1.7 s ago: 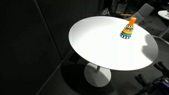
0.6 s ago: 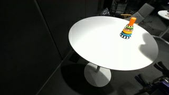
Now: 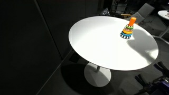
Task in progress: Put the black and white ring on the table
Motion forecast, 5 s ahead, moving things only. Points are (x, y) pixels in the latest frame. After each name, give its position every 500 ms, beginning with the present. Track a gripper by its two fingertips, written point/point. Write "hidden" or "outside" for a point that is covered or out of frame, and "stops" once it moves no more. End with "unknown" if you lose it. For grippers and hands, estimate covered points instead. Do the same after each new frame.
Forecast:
gripper: outside (166, 4)/(155, 5) (159, 5)/(150, 6) (159, 6)/(149, 7) (149, 9)/(140, 9) (141, 15)/(133, 16) (138, 20)/(130, 21) (137, 22)/(129, 23) (136, 23)/(128, 25) (136, 24)/(128, 26) (135, 25)/(127, 26)

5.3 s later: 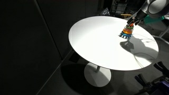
small black and white ring: (130, 26) (130, 26) (129, 26) (129, 25) (130, 23) (131, 20) (133, 16) (135, 19) (136, 27) (131, 42) (131, 44)
gripper: (135, 25)/(127, 27) (133, 25)/(126, 27) (132, 25)/(126, 26) (132, 25)/(127, 26) (132, 24)/(127, 25) (134, 19)/(128, 20) (137, 16)/(131, 16) (138, 20)/(132, 21) (139, 28)/(133, 29) (141, 30)/(133, 32) (146, 31)/(138, 33)

